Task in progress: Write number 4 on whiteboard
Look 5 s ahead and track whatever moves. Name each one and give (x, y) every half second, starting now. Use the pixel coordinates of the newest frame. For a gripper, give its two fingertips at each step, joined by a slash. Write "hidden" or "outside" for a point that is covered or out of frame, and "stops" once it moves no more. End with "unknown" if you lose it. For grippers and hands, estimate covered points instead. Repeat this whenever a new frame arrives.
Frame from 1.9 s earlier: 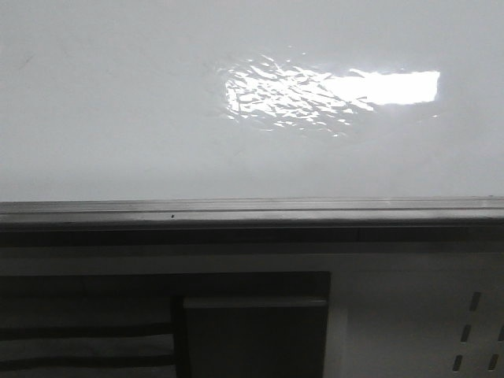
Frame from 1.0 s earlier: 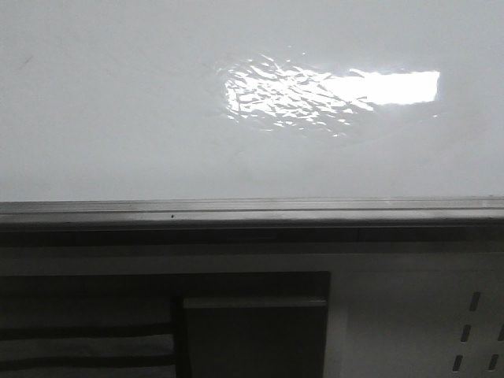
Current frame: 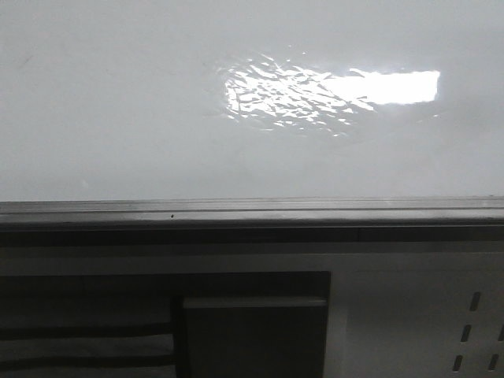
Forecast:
marker wrapped in tape: hidden hidden hidden hidden hidden hidden hidden (5, 14) (130, 14) (198, 30) (226, 34)
robot's left gripper: outside outside outside outside outside outside outside outside (142, 16)/(144, 16) (229, 62)/(231, 66) (225, 46)/(225, 51)

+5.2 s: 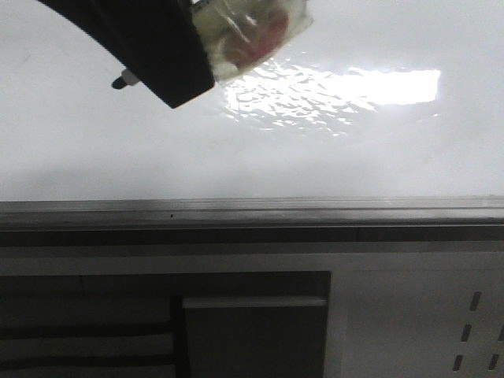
marker wrapped in tape: (227, 33) (227, 33) (297, 30) (452, 15) (405, 14) (346, 42) (286, 70) (358, 58) (315, 94) (311, 38) (329, 22)
robot's left gripper: (230, 42)/(230, 47) (230, 42)/(230, 47) outside outside outside outside outside outside outside outside outside/(296, 3)
robot's right gripper: outside outside outside outside outside (331, 23)/(342, 24) (307, 35)/(318, 37) (406, 27)/(416, 27) (326, 48)/(336, 48) outside outside

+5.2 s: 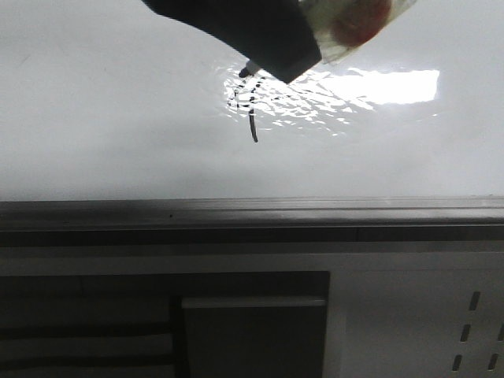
robot's left gripper: (327, 10)/(335, 24) (332, 15)/(337, 23) (332, 18)/(336, 24) (132, 4)/(140, 6) outside outside outside outside outside outside outside

